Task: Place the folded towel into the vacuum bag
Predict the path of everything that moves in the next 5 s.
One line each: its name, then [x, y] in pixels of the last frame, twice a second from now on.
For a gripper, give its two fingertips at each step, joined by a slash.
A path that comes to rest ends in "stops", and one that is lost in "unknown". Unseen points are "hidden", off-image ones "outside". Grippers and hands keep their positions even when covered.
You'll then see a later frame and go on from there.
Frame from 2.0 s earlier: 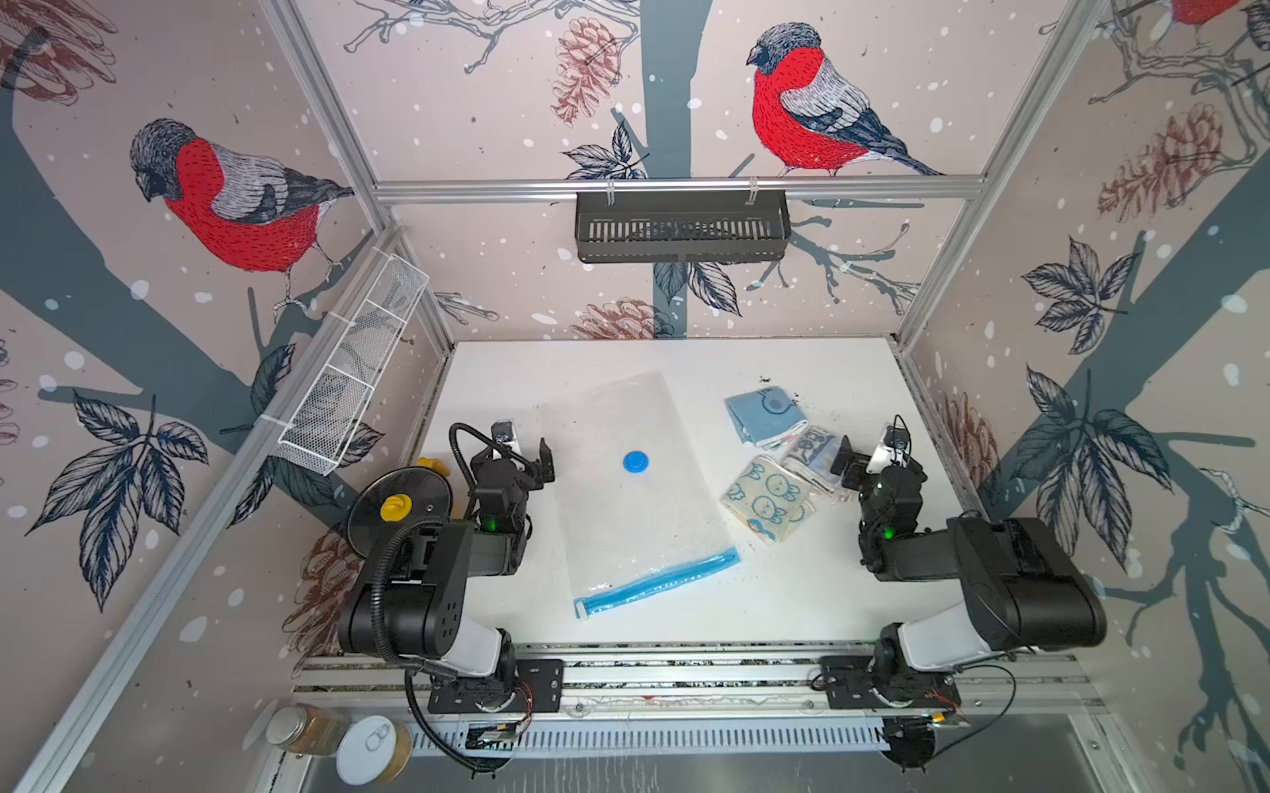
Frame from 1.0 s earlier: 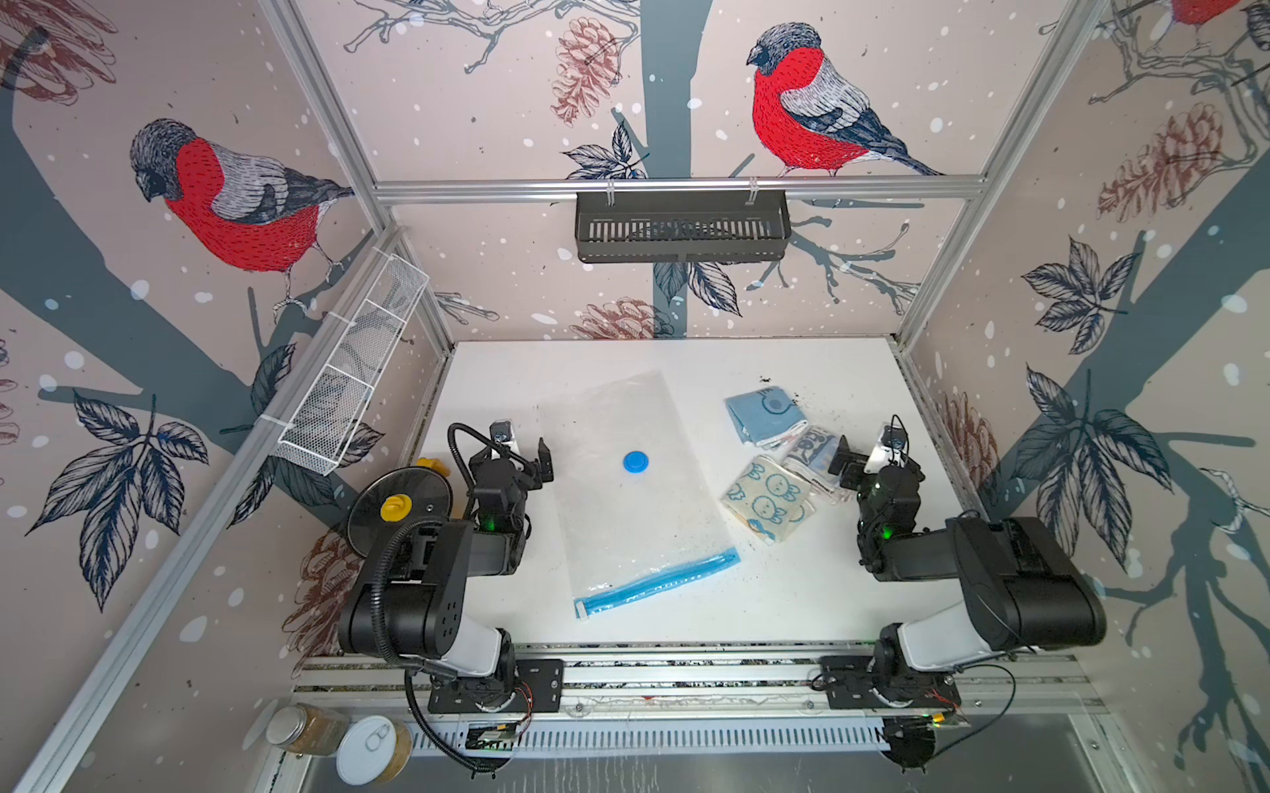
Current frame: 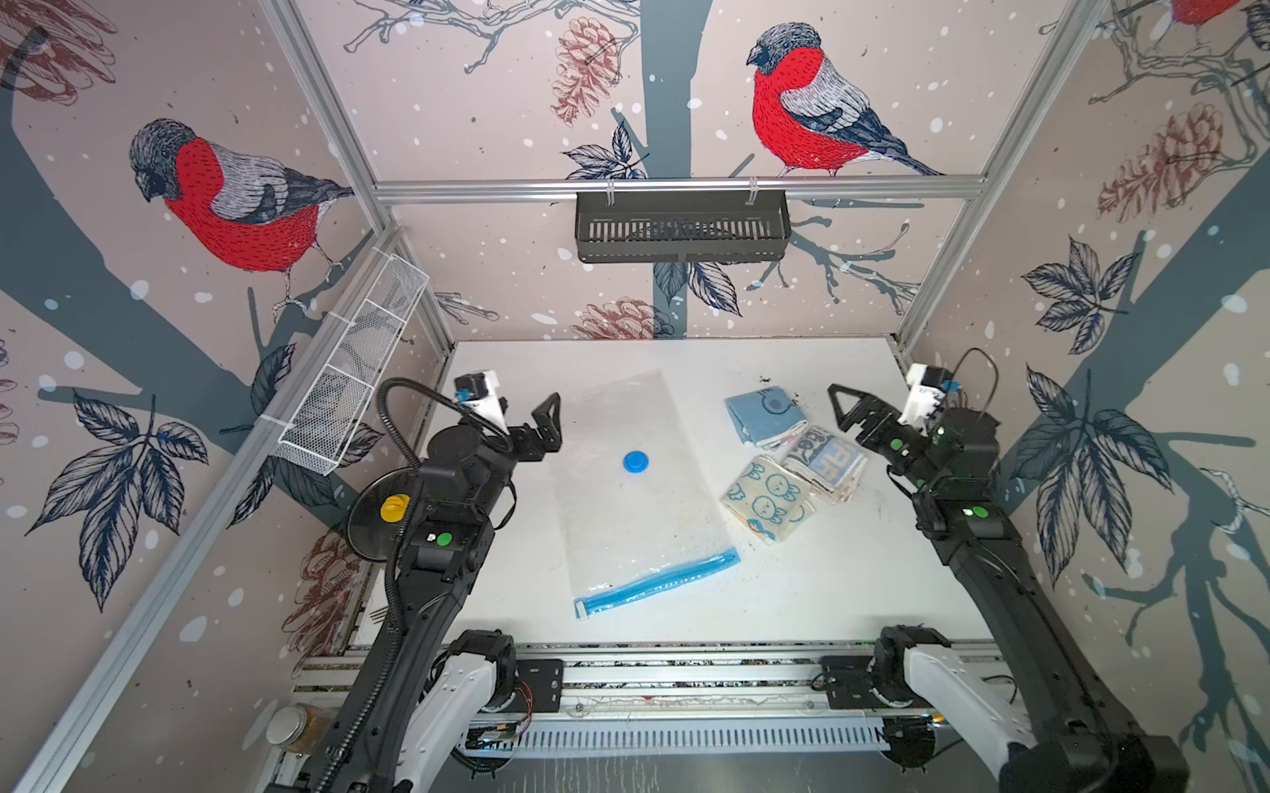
clear vacuum bag with blue zipper: [629, 490] [629, 490] [629, 489] [624, 482] [634, 457] [649, 442] [650, 442] [652, 441] [654, 440] [666, 437] [671, 432]
robot's left gripper: [508, 399]/[557, 396] [605, 468]/[639, 509] [625, 495]/[645, 546] [631, 491]/[651, 542] [630, 483]/[654, 532] [643, 489]/[662, 536] [655, 486]/[672, 525] [659, 480]/[675, 510] [659, 488]/[673, 519] [665, 486]/[669, 494] [678, 477]/[678, 478]
robot's right gripper: [832, 388]/[862, 403] [738, 498]/[769, 508] [710, 556]/[737, 560] [709, 535]/[715, 536] [722, 490]/[722, 490] [726, 478]/[726, 478] [727, 475]/[727, 475] [730, 473]/[730, 473] [732, 472]/[732, 472] [732, 473]/[732, 473] [727, 463]/[736, 466]

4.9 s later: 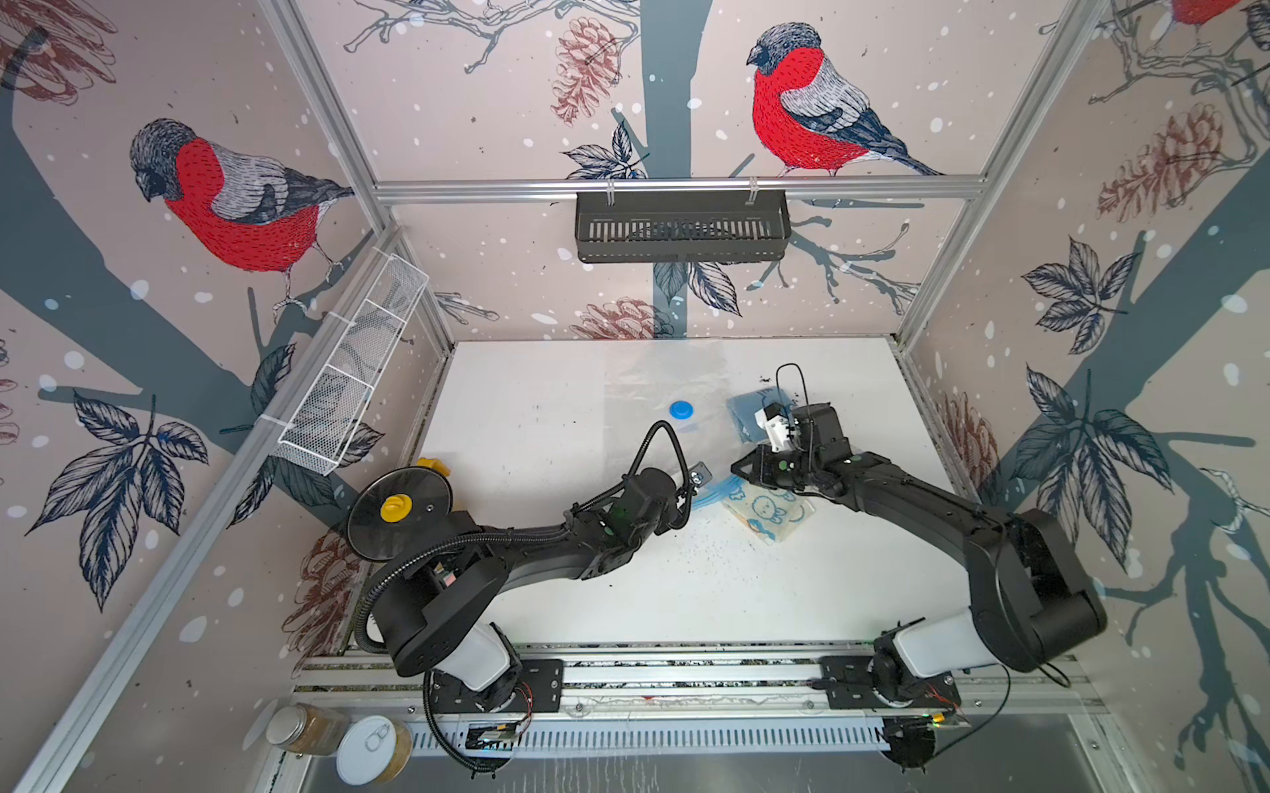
clear vacuum bag with blue zipper: [671, 434] [675, 424] [672, 424] [670, 424] [661, 423] [647, 424] [633, 426] [633, 434] [633, 444] stops
robot's left gripper: [676, 480]/[677, 481] [678, 459]/[678, 459] [696, 457]/[697, 458] [700, 459]/[701, 460] [697, 450]/[697, 451] [690, 446]/[690, 446] [683, 449]/[684, 450] [679, 485]/[680, 485] [682, 478]/[683, 478] [661, 487]/[680, 493] [644, 503]/[670, 514]
robot's right gripper: [731, 468]/[732, 469] [738, 427]/[760, 432] [750, 444]/[776, 446] [726, 449]/[751, 453] [729, 446]/[746, 450] [718, 445]/[728, 447] [711, 451]/[728, 454] [704, 481]/[728, 483] [689, 489]/[706, 490] [687, 480]/[687, 480] [681, 476]/[681, 476]

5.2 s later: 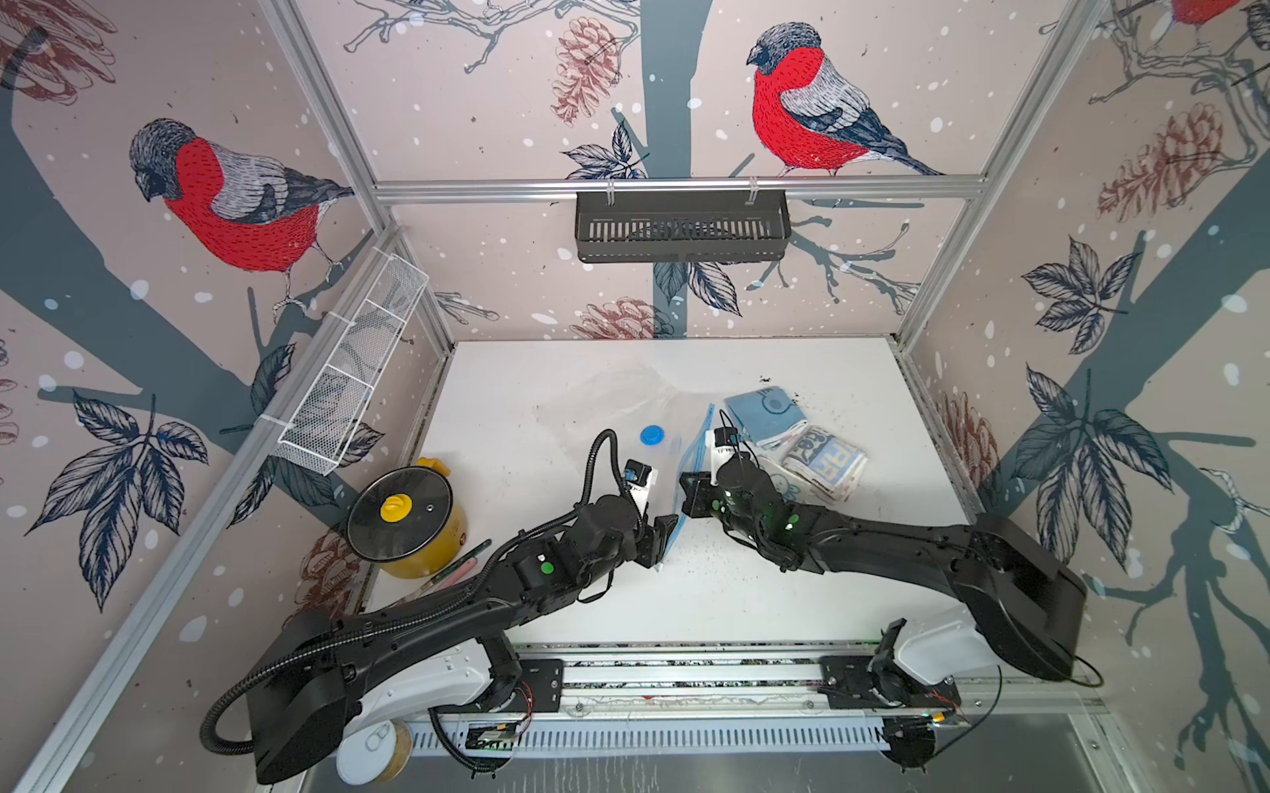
robot's left gripper: [649, 505]/[676, 518] [653, 510]/[676, 519] [648, 511]/[667, 516] [647, 526]/[665, 529] [650, 526]/[653, 526] [645, 502]/[645, 502] [638, 501]/[650, 503] [642, 508]/[650, 510] [646, 514]/[648, 514] [645, 487]/[645, 487] [640, 485]/[648, 488]

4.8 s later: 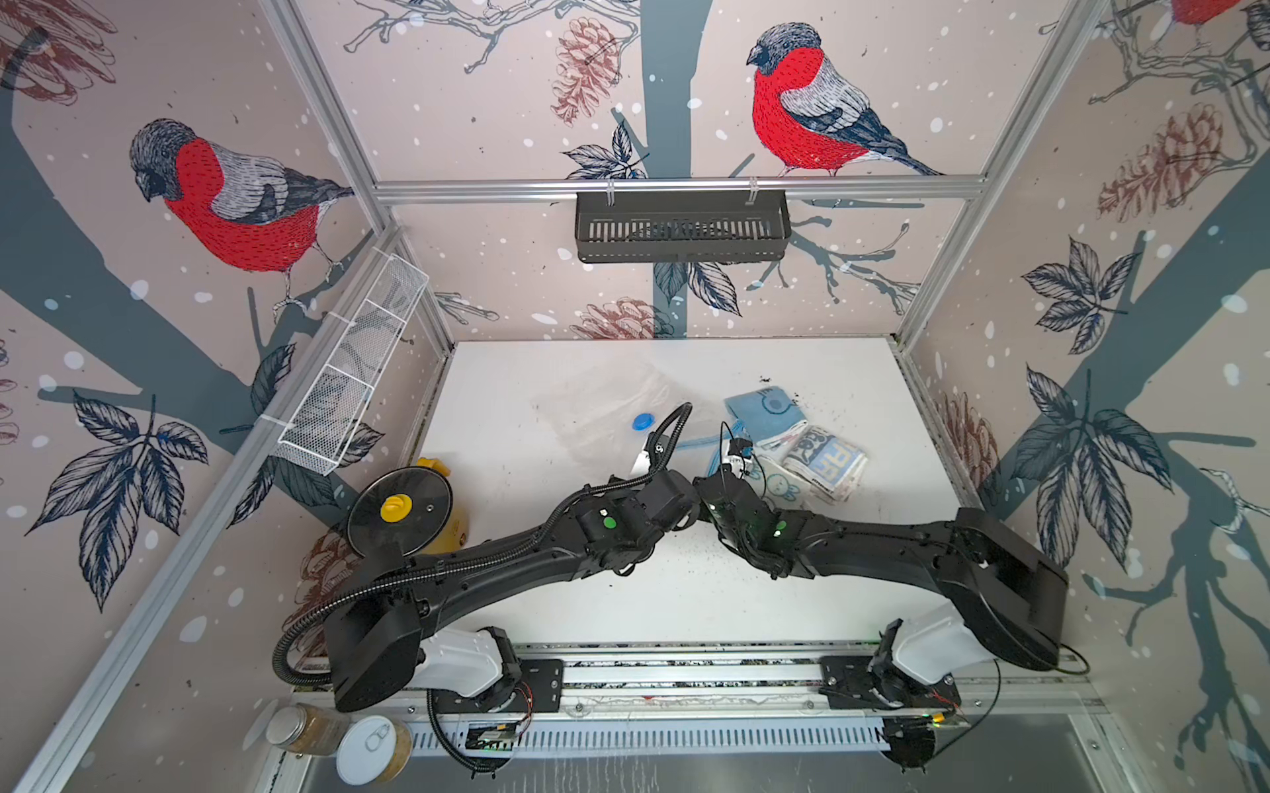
robot's left gripper: [639, 478]/[639, 478] [638, 492]/[656, 501] [643, 504]/[653, 509] [644, 494]/[645, 494] [635, 474]/[636, 474] [628, 482]/[629, 482] [630, 488]/[631, 489] [636, 496]/[636, 496] stops
robot's right gripper: [695, 480]/[695, 480] [693, 479]/[693, 479] [694, 478]/[695, 478] [692, 476]/[692, 477] [695, 469]/[696, 469] [684, 466]/[711, 473] [759, 467]/[799, 486] [786, 501]/[825, 529] [774, 513]/[801, 533] [777, 510]/[787, 518] [777, 513]/[779, 514]

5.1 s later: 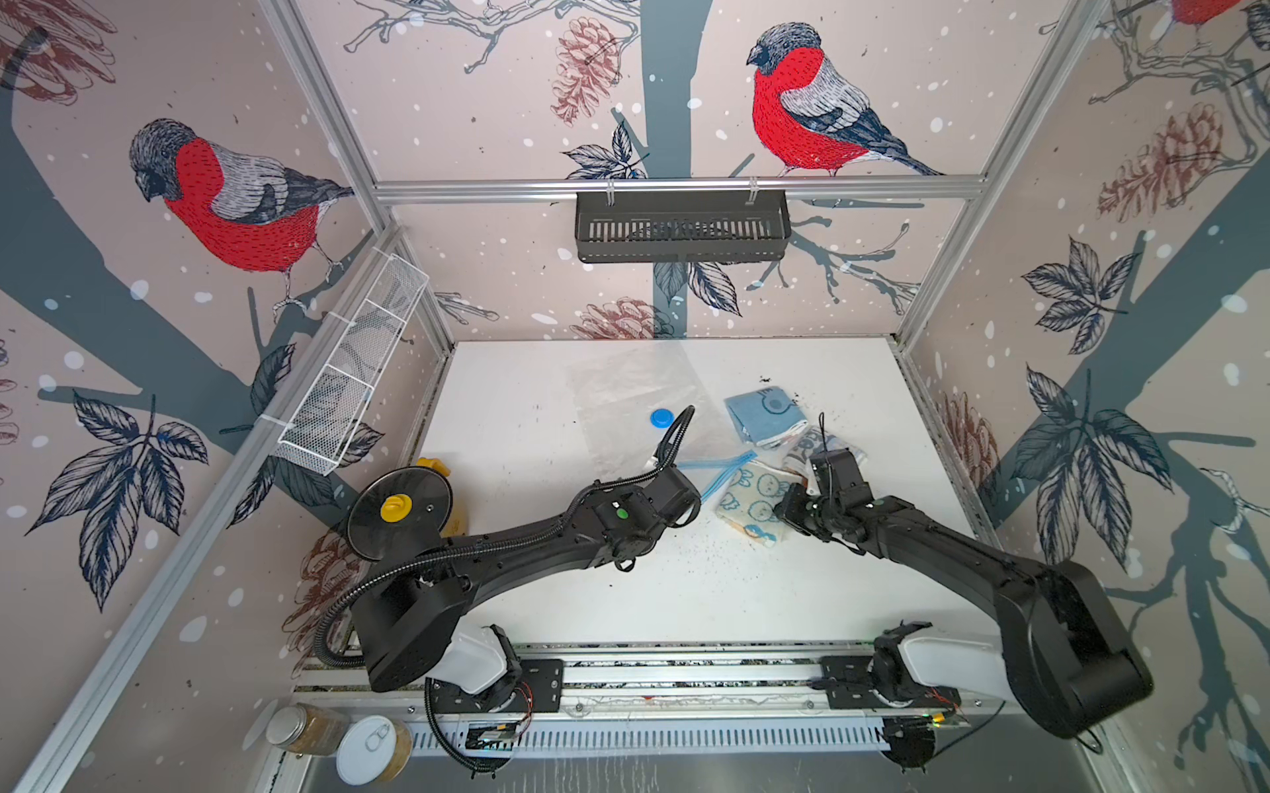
cream folded towel with blue pattern: [760, 502] [763, 507] [760, 521] [730, 531] [711, 512] [712, 488] [707, 482] [710, 480] stops
robot's left gripper: [640, 491]/[641, 491] [639, 489]/[640, 490] [639, 487]/[639, 487] [640, 487]/[641, 488] [643, 488]/[643, 489] [651, 492]/[652, 492] [663, 494]/[664, 494] [675, 492]/[676, 492] [683, 488]/[684, 488] [689, 473]/[690, 473] [691, 470]/[692, 471]
robot's right gripper: [776, 509]/[778, 511] [781, 509]/[783, 510] [778, 523]/[780, 524] [744, 538]/[745, 538] [731, 509]/[733, 510] [728, 485]/[730, 487] [713, 481]/[714, 482] [720, 475]/[721, 477] [716, 461]/[734, 480] [765, 481]/[784, 499] [741, 485]/[751, 494]

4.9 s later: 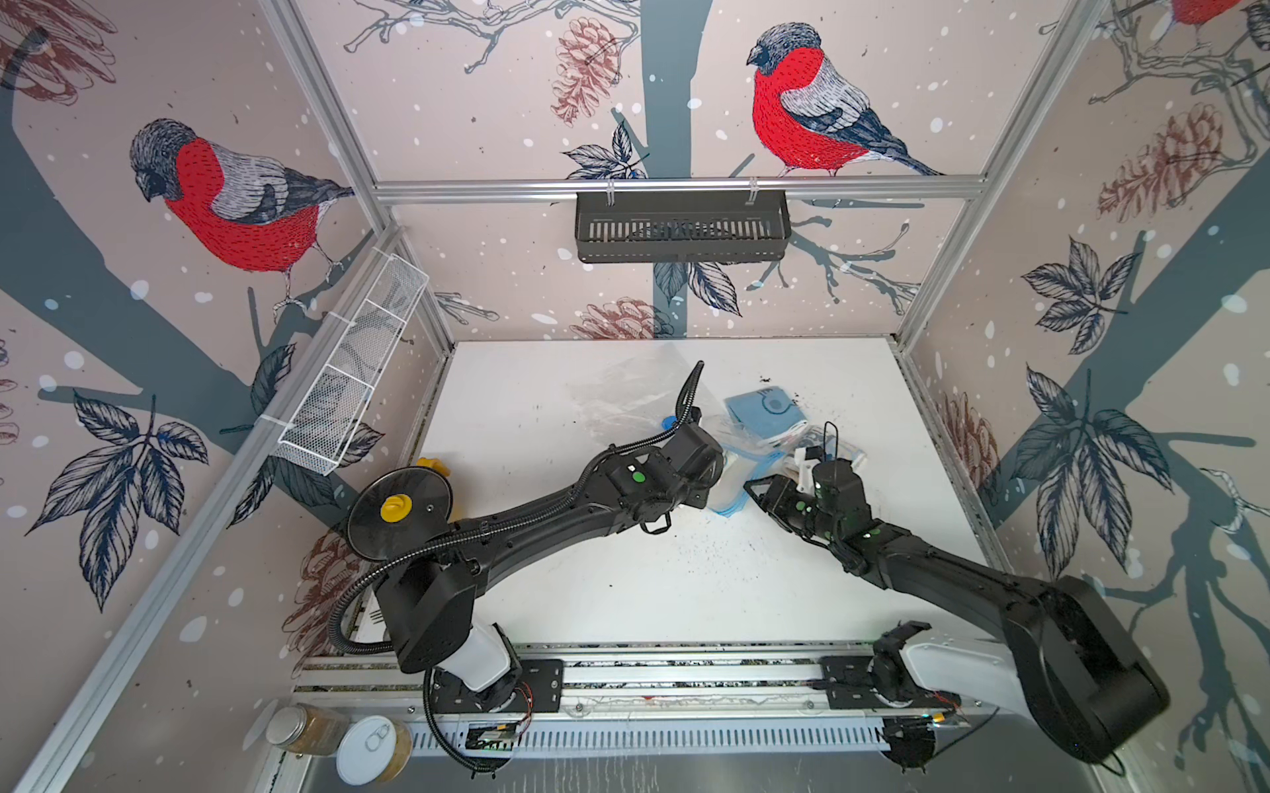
clear vacuum bag with blue zipper: [667, 426] [655, 422] [639, 410] [639, 419] [639, 427] [639, 432] [641, 422] [644, 412] [641, 407] [633, 410] [633, 415]
cream folded towel with blue pattern: [718, 474] [698, 460] hidden hidden hidden [609, 424] hidden hidden hidden hidden hidden
robot's left gripper: [691, 470]/[692, 471] [685, 468]/[686, 468] [680, 425]/[681, 425] [683, 439]/[683, 439] [686, 470]/[686, 470] [689, 486]/[689, 487] [687, 475]/[688, 476] [671, 417]/[672, 418] [649, 391]/[649, 391] [642, 379]/[643, 379] [657, 377]/[658, 377]
robot's right gripper: [745, 485]/[758, 496] [725, 458]/[726, 458] [711, 404]/[711, 404] [714, 407]/[715, 407] [724, 434]/[724, 434] [709, 459]/[711, 461] [717, 451]/[718, 451] [709, 382]/[709, 382] [707, 342]/[708, 342] [688, 348]/[689, 348] [715, 372]/[716, 372]

